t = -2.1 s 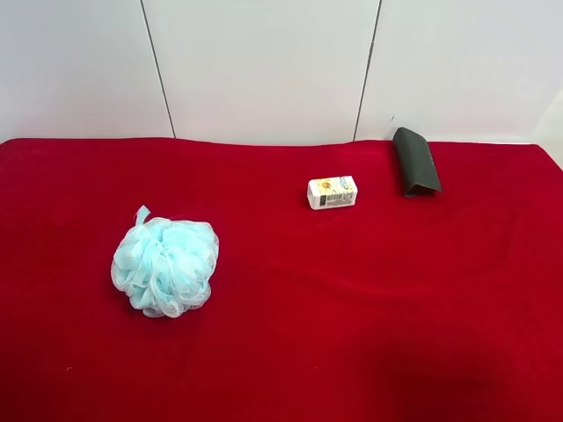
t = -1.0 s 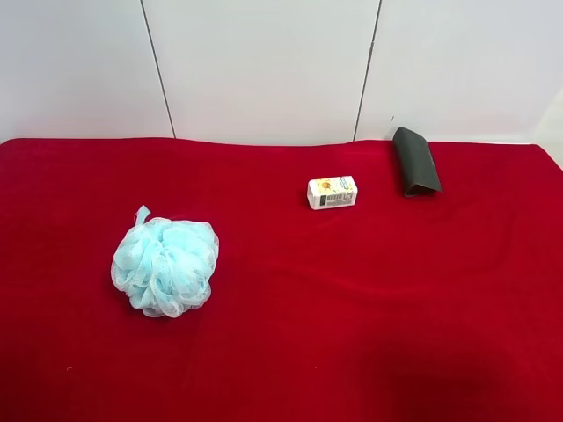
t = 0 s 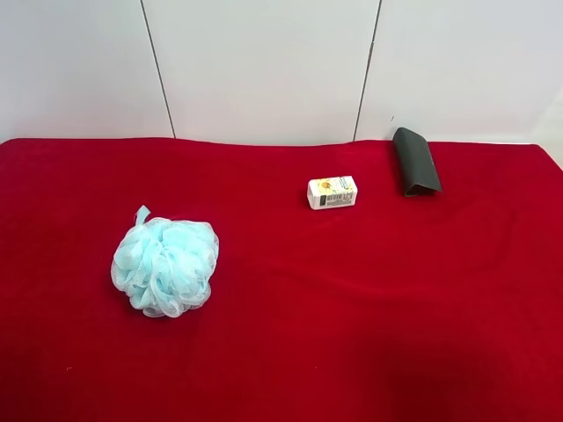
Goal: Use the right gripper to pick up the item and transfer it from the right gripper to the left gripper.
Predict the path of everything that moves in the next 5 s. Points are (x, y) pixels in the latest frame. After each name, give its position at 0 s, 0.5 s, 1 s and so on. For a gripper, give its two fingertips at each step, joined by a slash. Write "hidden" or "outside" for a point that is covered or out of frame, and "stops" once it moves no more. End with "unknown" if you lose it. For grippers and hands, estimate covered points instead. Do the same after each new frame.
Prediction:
black leather glasses case: (417, 162) (417, 162) (417, 162) (417, 162) (417, 162) (417, 162) (417, 162) (417, 161) (414, 159) (412, 152) (375, 108)
right gripper: outside outside outside (438, 164)/(489, 174) (422, 166)/(471, 176) (413, 161)/(459, 172) (396, 165)/(442, 175) (395, 167)/(439, 176) (401, 163)/(428, 170) (398, 156)/(425, 163) (362, 115)/(389, 118)

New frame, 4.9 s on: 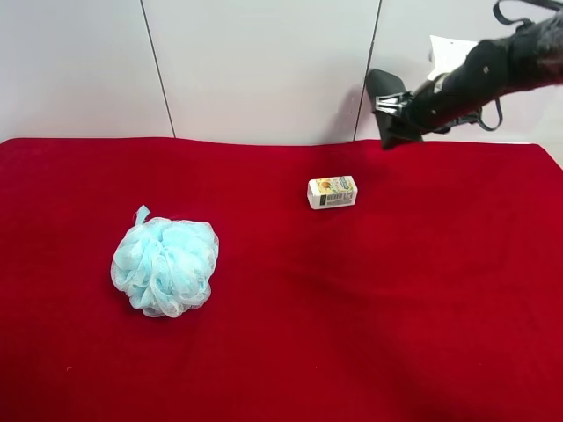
black leather glasses case: (392, 108) (283, 110) (201, 104) (175, 108) (180, 116) stops
left gripper: outside outside outside outside outside outside outside outside outside (11, 81)/(0, 140) (75, 105)/(18, 161)
right gripper: (377, 113)/(405, 119) (281, 126)/(304, 117) (220, 129)/(242, 111) (202, 138)/(226, 115) (207, 150)/(231, 123) stops

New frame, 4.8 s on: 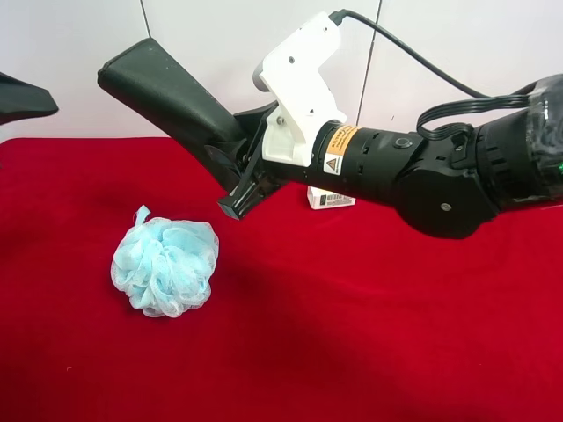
black leather glasses case: (178, 113) (178, 113) (178, 113) (178, 113) (188, 113) (191, 113) (191, 113) (192, 116) (194, 123) (196, 130) (192, 142)
left gripper: (57, 106)/(1, 164) (113, 101)/(55, 155) (164, 85)/(102, 135) (197, 72)/(134, 119) (192, 82)/(160, 99) (187, 85)/(164, 95) (187, 86)/(164, 95) (186, 87)/(163, 96) (184, 90)/(161, 98) (188, 97)/(166, 102) (185, 109)/(166, 110)
right gripper: (206, 147)/(230, 120) (206, 147)/(230, 120) (206, 147)/(230, 120) (206, 147)/(230, 120) (208, 148)/(233, 122) (208, 148)/(233, 122) (208, 148)/(233, 122) (204, 152)/(237, 119) (192, 164)/(249, 108) (209, 167)/(274, 111) (311, 160)/(382, 104)

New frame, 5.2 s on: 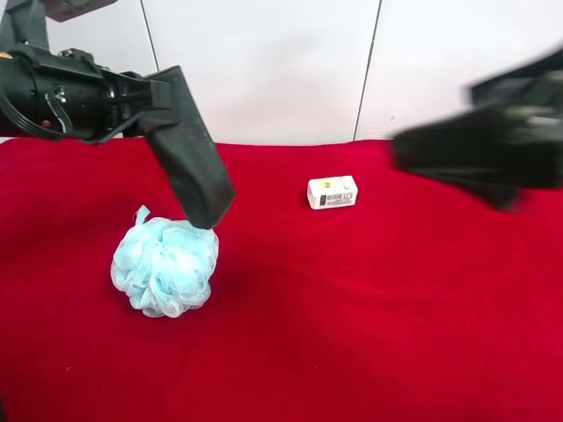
black leather glasses case: (186, 148) (141, 165) (92, 178) (62, 171) (105, 153) (150, 144) (164, 137) (167, 147) (176, 178) (168, 185) (164, 185)
light blue bath pouf: (165, 266) (153, 268) (151, 269) (164, 267) stops
left gripper: (179, 116)/(161, 113) (138, 131)/(124, 124) (95, 143)/(85, 132) (71, 135)/(63, 125) (115, 118)/(105, 110) (160, 114)/(148, 107) (174, 108)/(162, 101) (178, 118)/(166, 111) (191, 129)/(154, 117) (196, 133)/(148, 118) (183, 128)/(131, 113)

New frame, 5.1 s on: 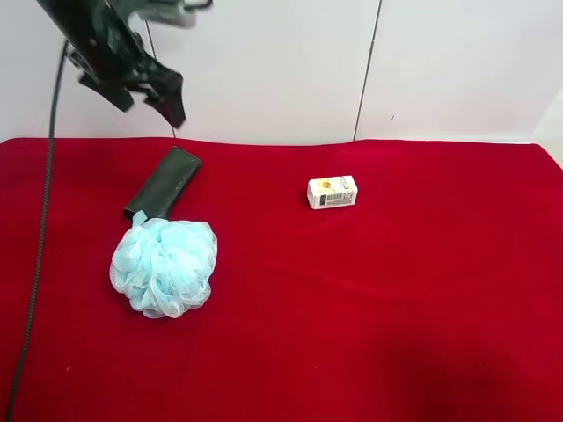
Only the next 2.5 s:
left gripper: (179, 127)/(126, 111) (95, 107)/(44, 92) (34, 130)/(0, 119) outside outside outside

